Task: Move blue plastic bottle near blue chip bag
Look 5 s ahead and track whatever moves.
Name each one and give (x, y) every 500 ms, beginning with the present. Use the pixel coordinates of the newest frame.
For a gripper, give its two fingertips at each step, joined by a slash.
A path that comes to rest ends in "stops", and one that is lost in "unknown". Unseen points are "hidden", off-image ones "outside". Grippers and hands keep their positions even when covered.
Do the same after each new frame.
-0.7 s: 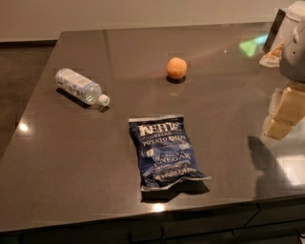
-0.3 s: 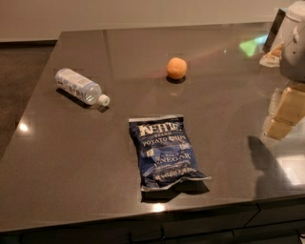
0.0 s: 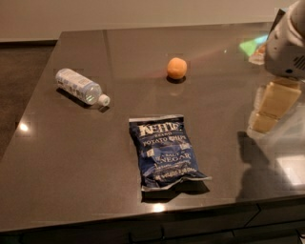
robot gripper: (254, 135)/(251, 61) (218, 122)/(226, 57) (187, 111)/(204, 53) (158, 102)/(184, 52) (128, 97)/(161, 52) (123, 98)/(157, 54) (108, 101)/(143, 58) (92, 104)/(130, 65) (79, 105)/(119, 70) (70, 105)/(109, 73) (68, 105)/(103, 77)

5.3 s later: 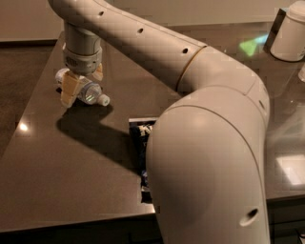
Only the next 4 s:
clear plastic bottle with blue label: (81, 87) (80, 87) (84, 83) (92, 81) (102, 85) (109, 95) (114, 102) (117, 106) (120, 109)
robot gripper: (66, 106)/(99, 80) (78, 101)/(93, 84) (83, 95)/(99, 78) (90, 93)/(107, 75) (99, 97)/(117, 79) (107, 107)/(124, 88) (111, 113)/(129, 94) (115, 118)/(132, 99) (118, 122)/(135, 103)

